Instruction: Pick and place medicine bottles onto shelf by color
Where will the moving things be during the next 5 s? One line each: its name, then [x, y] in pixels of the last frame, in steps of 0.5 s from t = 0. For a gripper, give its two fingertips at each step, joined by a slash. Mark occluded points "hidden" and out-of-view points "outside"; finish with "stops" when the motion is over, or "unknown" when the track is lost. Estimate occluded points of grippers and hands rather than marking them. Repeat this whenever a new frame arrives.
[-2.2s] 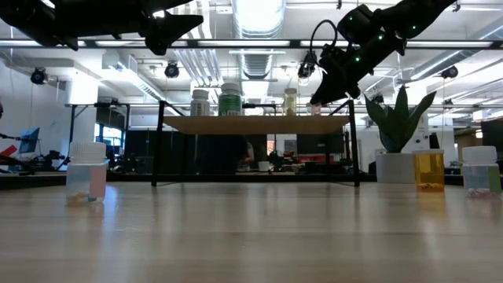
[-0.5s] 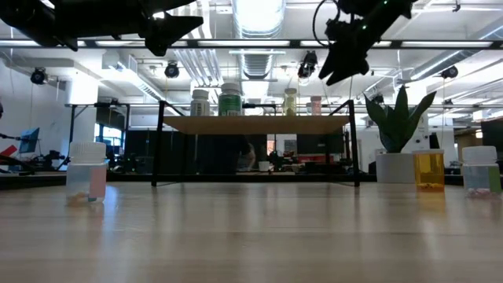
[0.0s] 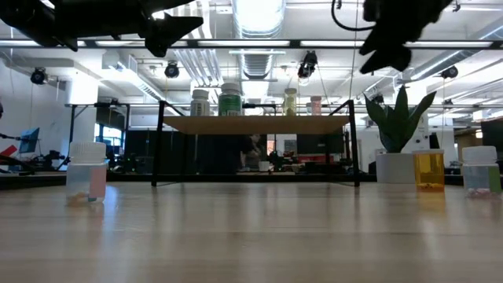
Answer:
robot's left gripper: [201, 21]/outside [201, 22]/outside [201, 26]/[194, 2] [201, 31]/[194, 7] [201, 35]/[194, 11] [200, 39]/[193, 15] stops
robot's right gripper: [358, 56]/[359, 72] [421, 73]/[419, 93] outside outside outside outside outside outside outside outside outside

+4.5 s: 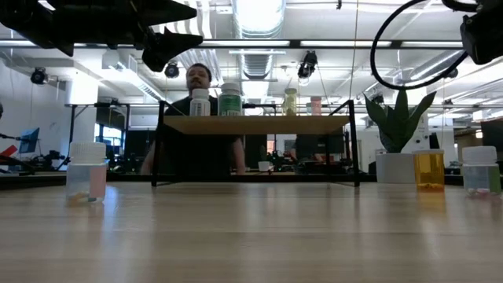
robot's left gripper: [200, 39]/[194, 16] [200, 40]/[194, 18] [200, 43]/[194, 21] [199, 45]/[194, 21] [199, 49]/[194, 26] [200, 42]/[195, 18] [199, 37]/[194, 14] [204, 41]/[200, 18] [203, 45]/[199, 22] stops

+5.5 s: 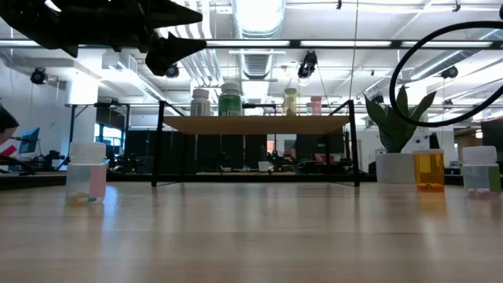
clear pink-label pill bottle: hidden hidden hidden hidden [354, 51] [312, 60] [315, 70] [321, 87] [319, 91] [321, 91] [318, 87]
robot's left gripper: [204, 45]/[199, 21] [204, 41]/[200, 18] [205, 35]/[201, 12] [205, 18]/outside [202, 9]/outside [202, 8]/outside [202, 6]/outside [201, 6]/outside stops
robot's right gripper: outside outside outside [377, 57]/[378, 66] [348, 56]/[356, 58] [292, 46]/[298, 50] [314, 62]/[320, 65] [317, 83]/[323, 85] [312, 94]/[317, 96] [315, 88]/[320, 90] [313, 85]/[318, 87]

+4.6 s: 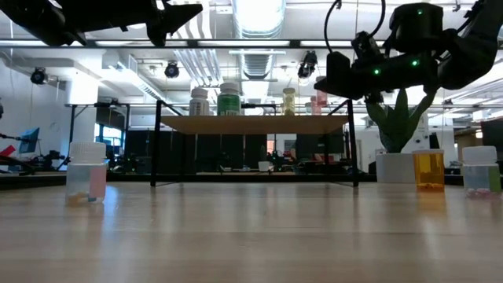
clear pink-label pill bottle: [321, 91] [317, 86] [322, 78] [321, 77] [315, 90] [316, 100] [317, 102] [320, 103] stops
robot's right gripper: [314, 88]/[320, 90] [311, 83]/[316, 85] [314, 73]/[321, 74] [318, 73]/[325, 75] [308, 86]/[315, 87] [310, 96]/[318, 97] [311, 103]/[319, 103] [308, 100]/[322, 100] [308, 88]/[326, 90] [317, 49]/[335, 53] [358, 24]/[364, 32]

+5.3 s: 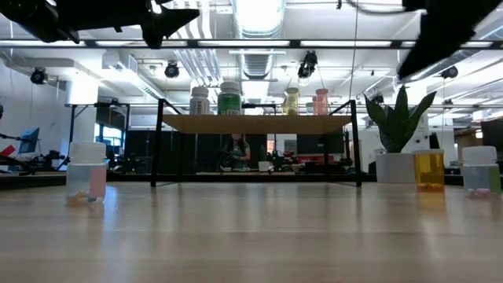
clear green-label pill bottle: [481, 171] [481, 171] [481, 171] [479, 171] [476, 165] [427, 111] [334, 51] [269, 48] [236, 72] [233, 90] [231, 100]
robot's left gripper: [198, 14]/outside [199, 19]/outside [199, 22]/[197, 1] [199, 22]/[197, 1] [199, 23]/[197, 2] [199, 23]/[197, 2] [199, 38]/[198, 19] [184, 33]/[183, 14] [182, 48]/[182, 30] [183, 52]/[184, 34] [183, 52]/[184, 35]
robot's right gripper: [396, 72]/[397, 77] [467, 109]/[463, 120] [492, 156]/[482, 157] [489, 175]/[480, 174] [479, 169]/[473, 170] [442, 110]/[436, 117] [334, 40]/[332, 49] [258, 24]/[258, 32] [235, 64]/[238, 68] [232, 88]/[234, 91] [229, 97]/[232, 99]

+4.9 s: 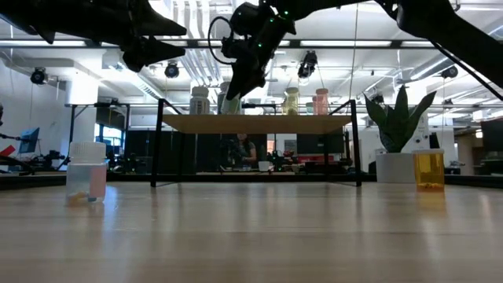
robot's left gripper: [183, 52]/[184, 35] [184, 53]/[184, 35] [184, 53]/[184, 35] [183, 53]/[184, 35] [183, 52]/[184, 35] [183, 53]/[184, 36] [184, 39]/[184, 24] [184, 34]/[182, 17] [160, 41]/[137, 11] [123, 44]/[84, 6] [104, 109]/[66, 86]
robot's right gripper: [229, 97]/[232, 99] [229, 99]/[232, 102] [227, 97]/[230, 100] [229, 86]/[233, 90] [239, 52]/[242, 59] [250, 9]/[250, 20] outside outside outside/[301, 2] outside outside

